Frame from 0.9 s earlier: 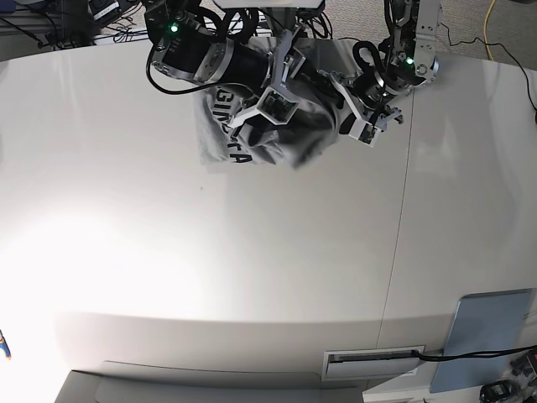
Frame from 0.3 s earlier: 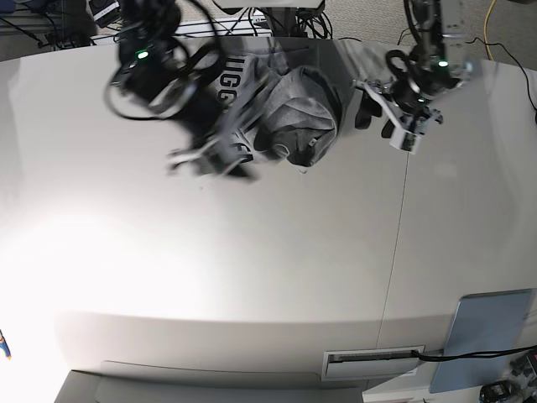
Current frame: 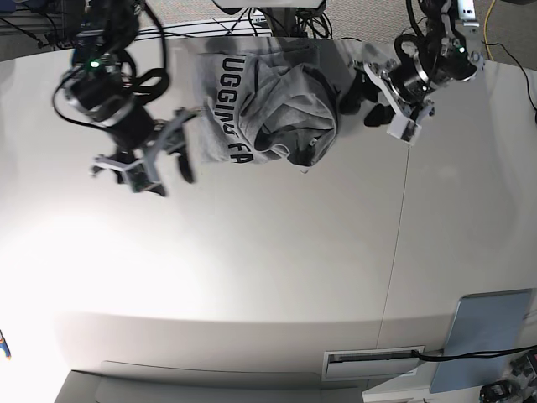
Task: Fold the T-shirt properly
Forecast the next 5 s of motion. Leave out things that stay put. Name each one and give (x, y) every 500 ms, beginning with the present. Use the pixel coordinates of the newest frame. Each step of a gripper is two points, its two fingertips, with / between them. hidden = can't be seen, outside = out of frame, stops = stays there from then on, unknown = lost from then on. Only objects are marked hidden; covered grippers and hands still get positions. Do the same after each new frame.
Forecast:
grey T-shirt with black lettering: (266, 107) (266, 107) (266, 107) (266, 107) (274, 106) (305, 108) (332, 118) (324, 136) (322, 147) stops
robot's left gripper: (365, 124)/(342, 113) (334, 113)/(313, 98) (330, 86)/(309, 71) (305, 82)/(282, 68) (353, 79)/(351, 79) (408, 96)/(406, 95) (416, 146)/(414, 145) (369, 203)/(367, 202) (386, 233)/(358, 223) (418, 228)/(415, 228) (463, 124)/(462, 124)
robot's right gripper: (188, 173)/(164, 185) (123, 180)/(99, 189) (124, 180)/(100, 189) (124, 180)/(100, 189) (124, 181)/(100, 189) (124, 180)/(100, 189) (124, 180)/(100, 189) (128, 168)/(104, 177) (127, 165)/(104, 174) (127, 153)/(103, 161) (83, 91)/(83, 91)

